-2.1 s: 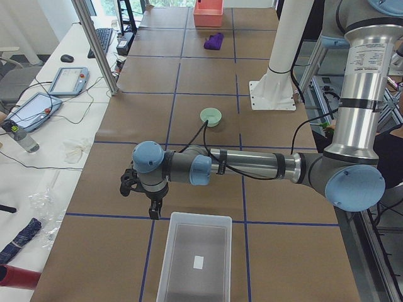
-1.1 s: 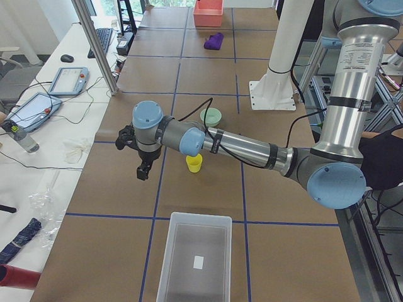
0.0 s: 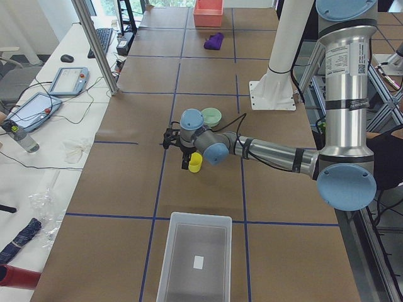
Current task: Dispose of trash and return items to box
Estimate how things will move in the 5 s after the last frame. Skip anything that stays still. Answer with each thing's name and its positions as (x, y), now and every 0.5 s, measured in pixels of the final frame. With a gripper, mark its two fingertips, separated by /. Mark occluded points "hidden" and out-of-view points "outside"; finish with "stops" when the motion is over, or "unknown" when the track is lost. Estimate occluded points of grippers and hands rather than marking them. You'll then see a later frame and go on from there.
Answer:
yellow cup: (195, 163) (195, 163) (195, 163) (194, 159) (193, 153) (191, 146) (180, 149) (170, 152) (159, 155) (157, 171) (155, 187)
robot's left gripper: (184, 167)/(188, 150) (191, 171)/(194, 155) (191, 176)/(194, 160) (192, 173)/(193, 166) (195, 162)/(195, 161) (191, 152)/(191, 151) (179, 152)/(180, 152) (165, 151)/(165, 150) (155, 159)/(156, 159) (150, 176)/(150, 175) (148, 194)/(148, 194)
robot's right gripper: (200, 3)/outside (199, 2)/outside (198, 2)/outside (198, 2)/outside (197, 2)/outside (197, 6)/(199, 3) (199, 19)/(201, 16) (203, 36)/(205, 31) (208, 46)/(209, 40) (211, 49)/(211, 43) (211, 49)/(211, 45)

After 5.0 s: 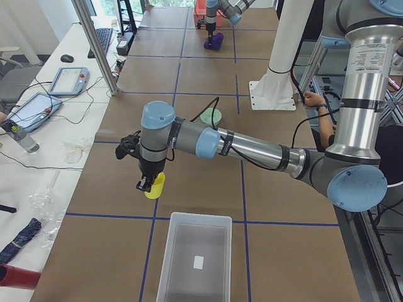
yellow cup: (154, 186) (161, 202) (169, 218) (178, 227) (189, 229) (200, 232) stops
purple cloth: (214, 42) (211, 39) (208, 35) (204, 29) (200, 20) (196, 12) (195, 9) (194, 6) (194, 4) (195, 2) (198, 1)
robot's left gripper: (148, 193)/(148, 192) (149, 210)/(150, 209) (158, 225)/(159, 224) (183, 239)/(183, 239) (194, 246)/(194, 245) (197, 237)/(197, 236) (198, 238)/(198, 237) (194, 242)/(199, 230) (187, 234)/(197, 214) (175, 210)/(184, 188) (171, 175)/(176, 155)
robot's right gripper: (211, 49)/(211, 45) (211, 46)/(211, 45) (207, 33)/(208, 33) (207, 20)/(207, 20) (202, 7)/(202, 7) outside outside outside outside outside outside

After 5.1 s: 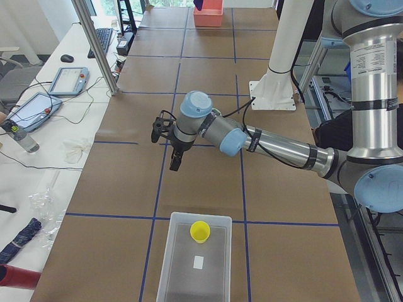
pale green bowl: (211, 117) hidden hidden hidden hidden (208, 114) (207, 109) (199, 112) (181, 131) (164, 149) (161, 211)
purple cloth: (198, 1) (205, 1) (208, 7) (209, 13) stops
robot's left gripper: (172, 168)/(177, 149) (187, 147)/(188, 129) (199, 132)/(199, 116) (204, 129)/(203, 114) (209, 129)/(208, 116) (210, 124)/(210, 121) (209, 118)/(209, 118) (200, 109)/(200, 109) (180, 120)/(180, 120) (161, 157)/(161, 157) (153, 217)/(153, 216)
robot's right gripper: outside outside outside outside outside outside outside (203, 5)/(204, 1) stops

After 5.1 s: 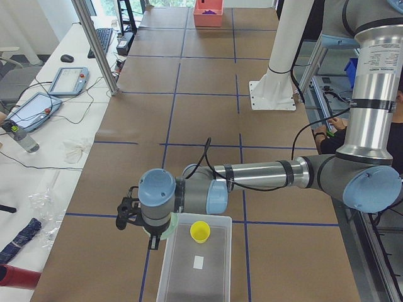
pale green bowl: (161, 224) (174, 246) (187, 269) (197, 286) stops
robot's left gripper: (155, 230)/(155, 230) (183, 281)/(183, 280) (194, 296)/(194, 294) outside/(191, 282) (161, 268)/(168, 240) (148, 236)/(160, 212) (157, 225)/(166, 203) (164, 221)/(171, 198) (166, 220)/(173, 198) stops

